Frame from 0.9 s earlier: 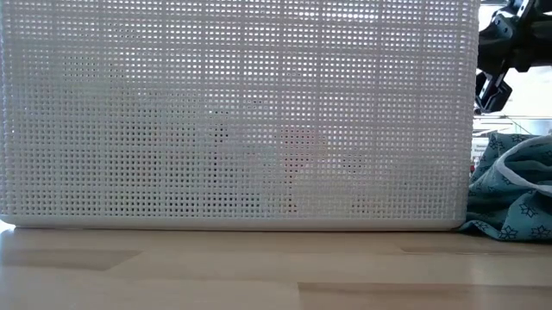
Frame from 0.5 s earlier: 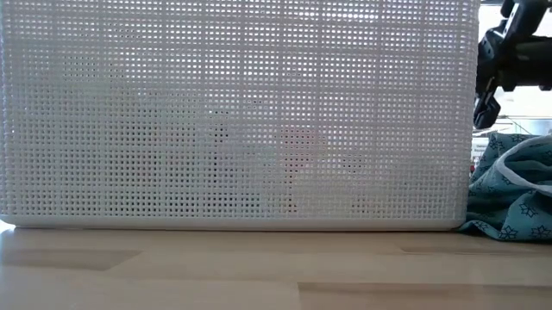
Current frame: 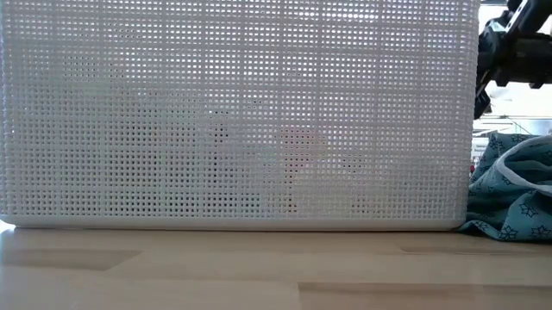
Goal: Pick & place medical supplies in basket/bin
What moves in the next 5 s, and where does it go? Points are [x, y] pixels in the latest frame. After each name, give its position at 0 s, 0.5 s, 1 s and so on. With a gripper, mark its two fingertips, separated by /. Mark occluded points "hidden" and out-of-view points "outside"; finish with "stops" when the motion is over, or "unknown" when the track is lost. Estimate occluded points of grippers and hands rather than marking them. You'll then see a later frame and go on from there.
black robot gripper: [466, 122]/[461, 117] [460, 124]/[469, 127] [450, 115]/[470, 124] [448, 110]/[472, 121] stops

